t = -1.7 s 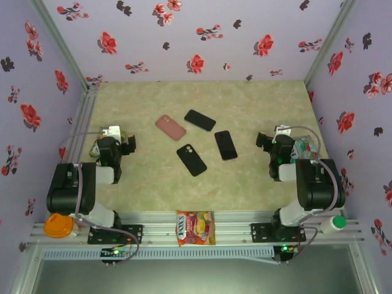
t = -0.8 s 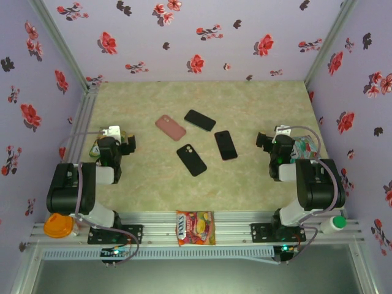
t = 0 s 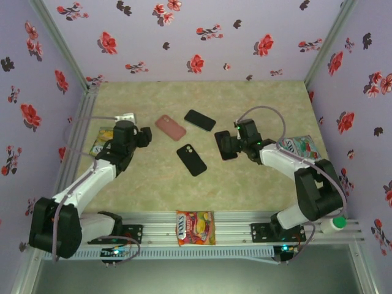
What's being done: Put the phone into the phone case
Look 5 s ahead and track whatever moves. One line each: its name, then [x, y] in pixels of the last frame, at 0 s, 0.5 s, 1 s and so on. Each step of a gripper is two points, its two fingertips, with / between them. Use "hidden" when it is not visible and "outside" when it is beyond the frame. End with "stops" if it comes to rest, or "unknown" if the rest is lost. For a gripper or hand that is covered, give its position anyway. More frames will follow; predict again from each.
black phone with pink edge: [226, 145] [226, 145] [226, 145] [226, 145] [226, 145] [225, 146] [226, 148] [224, 148] [219, 152] [216, 156] [215, 158]
robot's left gripper: [132, 132]/[146, 129] [142, 134]/[155, 132] [143, 136]/[155, 134] [144, 132]/[156, 131] [144, 133]/[155, 131] [144, 134]/[155, 132] [150, 131]/[161, 130] [167, 131]/[175, 131] [185, 127]/[193, 127] [198, 132]/[203, 131] [197, 141]/[202, 140]
robot's right gripper: [228, 142]/[248, 140] [219, 150]/[239, 146] [218, 147]/[237, 144] [218, 147]/[234, 143] [217, 147]/[234, 144] [218, 148]/[231, 145] [219, 149]/[232, 146] [217, 149]/[230, 146] [212, 153]/[225, 149] [209, 158]/[222, 153] [208, 160]/[220, 154]

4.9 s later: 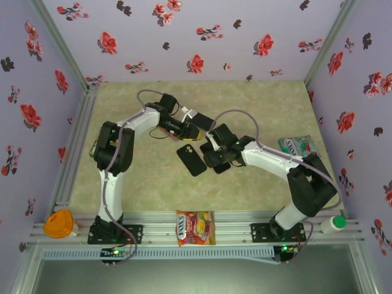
black phone with pink edge: [215, 157] [214, 158] [213, 159] [213, 160] [213, 160] [213, 154] [213, 147] [214, 141] [216, 136] stops
robot's left gripper: [197, 140]/[201, 139] [200, 147]/[204, 145] [201, 151]/[204, 149] [201, 152]/[204, 150] [202, 153]/[205, 152] [205, 152]/[205, 152] [205, 148]/[205, 148] [204, 136]/[204, 136] [204, 133]/[205, 132] stops
robot's right gripper: [209, 160]/[221, 154] [207, 161]/[218, 154] [206, 162]/[218, 155] [206, 162]/[218, 155] [206, 163]/[218, 156] [207, 164]/[219, 157] [208, 159]/[223, 150] [227, 151]/[241, 153] [227, 142]/[235, 147] [227, 140]/[234, 145] [227, 136]/[231, 141]

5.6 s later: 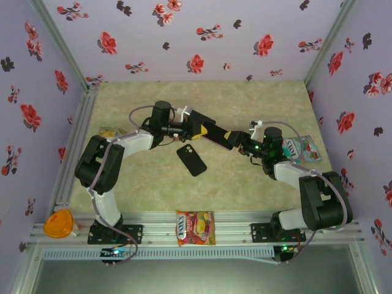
black phone with pink edge: [217, 135] [218, 135] [218, 134] [218, 133] [219, 133] [219, 135] [218, 137] [219, 139] [219, 141] [217, 145] [214, 151]
robot's left gripper: [206, 133]/[207, 132] [207, 133]/[207, 132] [206, 132]/[207, 131] [206, 131]/[207, 130] [206, 132]/[209, 129] [206, 129]/[209, 126] [184, 126]/[188, 123] [175, 138]/[179, 136] [177, 146]/[182, 145] [178, 149]/[183, 147] [180, 159]/[185, 157]
robot's right gripper: [225, 136]/[229, 140] [225, 136]/[229, 141] [226, 137]/[227, 139] [227, 136]/[228, 138] [228, 136]/[229, 137] [228, 139]/[228, 140] [229, 140]/[229, 141] [229, 141]/[229, 142] [229, 143]/[229, 144] stops

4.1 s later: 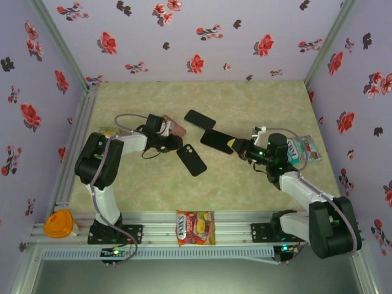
black phone with pink edge: [219, 141] [216, 146] [214, 152] [209, 160] [206, 161] [204, 163] [203, 164] [201, 162] [198, 161] stops
robot's left gripper: [178, 147]/[183, 145] [179, 150]/[184, 149] [180, 159]/[185, 158] [177, 154]/[183, 153] [178, 152]/[183, 150] [178, 151]/[183, 150] [178, 156]/[183, 155] stops
robot's right gripper: [229, 143]/[229, 144] [229, 144]/[230, 144] [229, 146]/[230, 146] [220, 160]/[221, 161] [214, 163]/[215, 164] [212, 162]/[213, 163] [212, 164]/[213, 165] [209, 163]/[210, 164] [207, 161]/[207, 162] [204, 160]/[204, 161] [203, 160]/[204, 161]

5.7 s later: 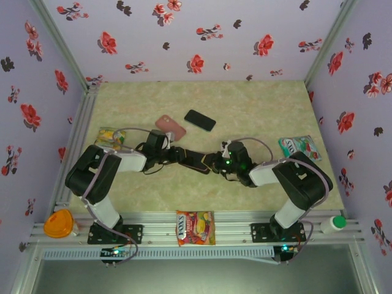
robot's left gripper: [180, 156]/[186, 155] [182, 157]/[187, 156] [182, 158]/[187, 157] [182, 159]/[187, 158] [183, 158]/[188, 157] [182, 160]/[187, 159] [181, 159]/[186, 158] [180, 160]/[185, 159] stops
robot's right gripper: [202, 161]/[204, 162] [201, 163]/[206, 167] [199, 162]/[207, 167] [201, 162]/[210, 167] [202, 162]/[212, 167] [203, 162]/[214, 168] [203, 161]/[215, 166] [205, 159]/[216, 164] [207, 161]/[216, 165] [206, 161]/[215, 165] [207, 168]/[212, 170]

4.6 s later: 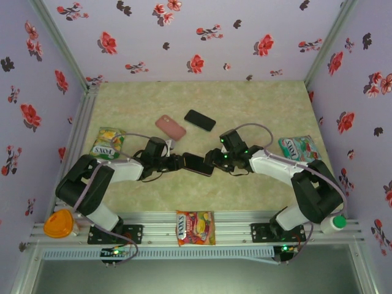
robot's right gripper: [207, 161]/[215, 165] [208, 170]/[212, 171] [209, 171]/[214, 172] [210, 169]/[216, 171] [209, 168]/[215, 170] [208, 167]/[214, 169] [207, 167]/[213, 169] [206, 166]/[212, 168] [206, 165]/[213, 168] [208, 164]/[210, 165] [210, 171]/[210, 171]

